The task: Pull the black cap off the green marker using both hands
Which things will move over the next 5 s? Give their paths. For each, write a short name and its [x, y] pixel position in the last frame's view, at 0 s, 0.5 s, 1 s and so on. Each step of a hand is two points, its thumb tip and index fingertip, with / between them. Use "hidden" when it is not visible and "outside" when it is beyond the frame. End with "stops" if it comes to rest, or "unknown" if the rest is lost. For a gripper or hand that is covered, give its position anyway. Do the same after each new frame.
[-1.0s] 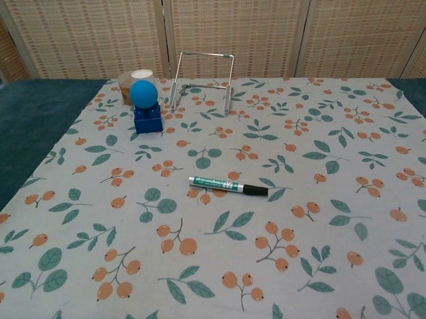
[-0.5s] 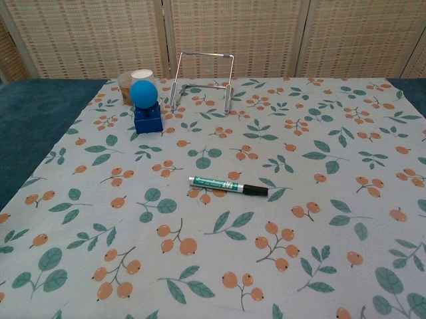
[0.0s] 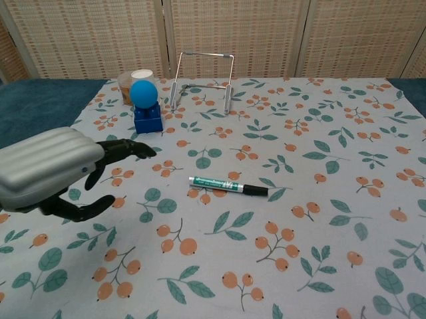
green marker: [217, 185] [217, 185] [217, 185] [218, 186] [218, 187] [222, 186] [205, 172] [195, 165] [201, 172] [204, 175] [205, 177]
black marker cap: [256, 191] [256, 191] [256, 191] [257, 193] [256, 195] [261, 194] [246, 179] [237, 170] [245, 177] [248, 181] [249, 184]
left robot hand: [113, 198]/[155, 154] [191, 193]/[224, 163] [204, 197]/[228, 178] [206, 193]/[224, 179] [205, 192]/[219, 181] [208, 191]/[219, 181] [190, 177]/[200, 167] [179, 170]/[190, 160] [184, 178]/[196, 167] [187, 181]/[199, 171] [189, 183]/[200, 172]
right robot hand: outside outside outside outside outside outside [327, 194]/[305, 143] [272, 189]/[261, 160] [250, 188]/[244, 166] [247, 190]/[243, 172] [245, 192]/[244, 177]

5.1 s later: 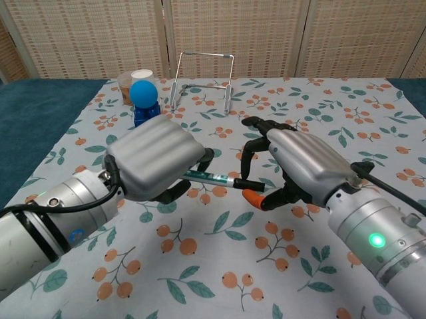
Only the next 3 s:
green marker: [206, 177] [204, 174] [204, 168] [191, 176] [172, 190] stops
black marker cap: [250, 185] [249, 182] [258, 179] [273, 186] [267, 194] [252, 187] [252, 187]
left robot hand: [189, 183]/[200, 173] [187, 179]/[198, 169] [185, 172]/[195, 163] [172, 181]/[181, 171] [157, 196]/[172, 180] [141, 189]/[169, 156] [116, 178]/[148, 136]
right robot hand: [244, 192]/[244, 178] [244, 189]/[244, 175] [254, 185]/[255, 172] [269, 193]/[268, 181] [273, 199]/[264, 173] [319, 185]/[293, 134] [389, 178]/[355, 118]

